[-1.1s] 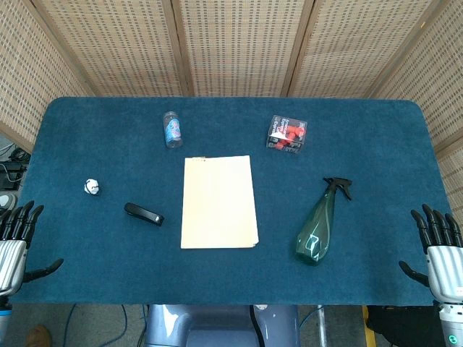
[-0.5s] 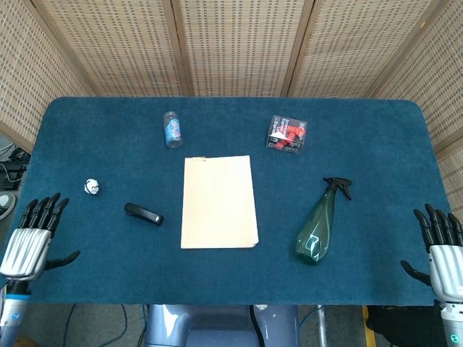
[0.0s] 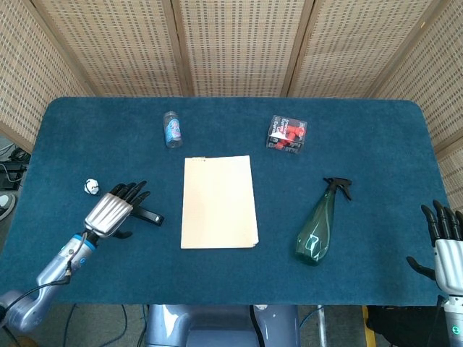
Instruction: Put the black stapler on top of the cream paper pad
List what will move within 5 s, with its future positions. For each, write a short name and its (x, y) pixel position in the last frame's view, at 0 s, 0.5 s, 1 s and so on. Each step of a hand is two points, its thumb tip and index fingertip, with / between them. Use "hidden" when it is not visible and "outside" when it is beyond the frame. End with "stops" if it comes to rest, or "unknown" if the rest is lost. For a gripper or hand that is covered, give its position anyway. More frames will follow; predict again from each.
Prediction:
black stapler: (144, 214) (144, 214) (144, 214) (143, 214) (142, 213) (145, 205) (179, 193) (211, 195) stops
left robot hand: (132, 233)/(150, 192) (144, 226)/(160, 197) (147, 227)/(161, 202) (149, 224)/(160, 203) (149, 224)/(159, 205) (152, 216)/(162, 197) (186, 204)/(197, 184) (217, 206)/(229, 187) (217, 212)/(235, 184) (185, 212)/(203, 167) (143, 210)/(148, 157)
right robot hand: (407, 257)/(422, 205) (410, 256)/(425, 204) (409, 256)/(424, 205) (409, 256)/(423, 205) (408, 256)/(422, 205) (407, 255)/(423, 205) (417, 254)/(434, 203) (427, 254)/(448, 204) (426, 255)/(448, 205) (420, 256)/(440, 205) (415, 257)/(433, 205)

